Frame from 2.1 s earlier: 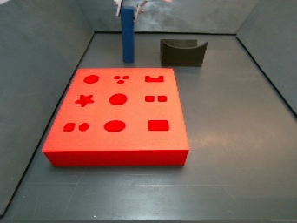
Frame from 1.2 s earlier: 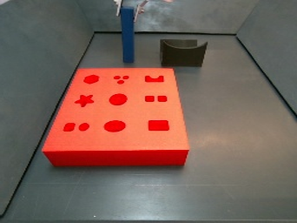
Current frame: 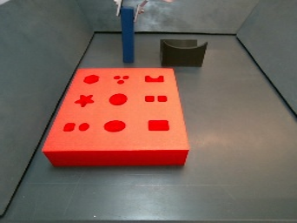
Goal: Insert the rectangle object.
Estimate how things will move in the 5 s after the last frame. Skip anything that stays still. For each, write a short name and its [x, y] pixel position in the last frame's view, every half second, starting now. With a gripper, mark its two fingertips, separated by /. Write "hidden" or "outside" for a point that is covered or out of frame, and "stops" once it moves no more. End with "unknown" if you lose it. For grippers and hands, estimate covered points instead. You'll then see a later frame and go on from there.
blue rectangular peg: [128, 35] [128, 35] [128, 35] [128, 35] [128, 35] [128, 35] [128, 35] [128, 34] [121, 29] [113, 13] [105, 4]
gripper: [133, 22]/[120, 17] [133, 22]/[120, 17] [133, 22]/[120, 17] [133, 22]/[120, 17] [133, 22]/[120, 17] [133, 22]/[120, 17] [133, 22]/[120, 17] [134, 21]/[120, 17] [130, 13]/[117, 10] outside outside

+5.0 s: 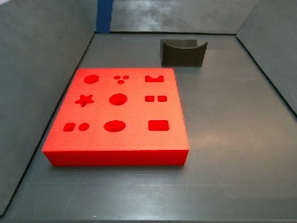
blue rectangular peg: [105, 4] [111, 0] [115, 0] hidden hidden hidden hidden [156, 5] [152, 19] [149, 30] [146, 41]

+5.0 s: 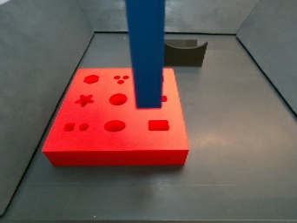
blue rectangular peg: [146, 41] [155, 30] [158, 24] [156, 28] [157, 35] [160, 55] [167, 71] [169, 78] [169, 80] [167, 81] [164, 84]
gripper: outside outside outside outside outside [178, 25]/[145, 23] [184, 49]/[155, 47] [186, 54]/[158, 52] [185, 61]/[155, 58] [184, 58]/[155, 56] [180, 60]/[152, 58]

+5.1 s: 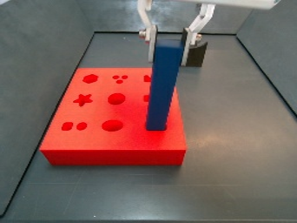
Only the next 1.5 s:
blue rectangular peg: [163, 84] [169, 91] [169, 97] [161, 100]
red board with shaped holes: [116, 115] [122, 114] [125, 114] [121, 114]
gripper: [178, 63]/[150, 60] [184, 76]/[158, 75] [182, 85]/[158, 85] [172, 89]/[147, 90]

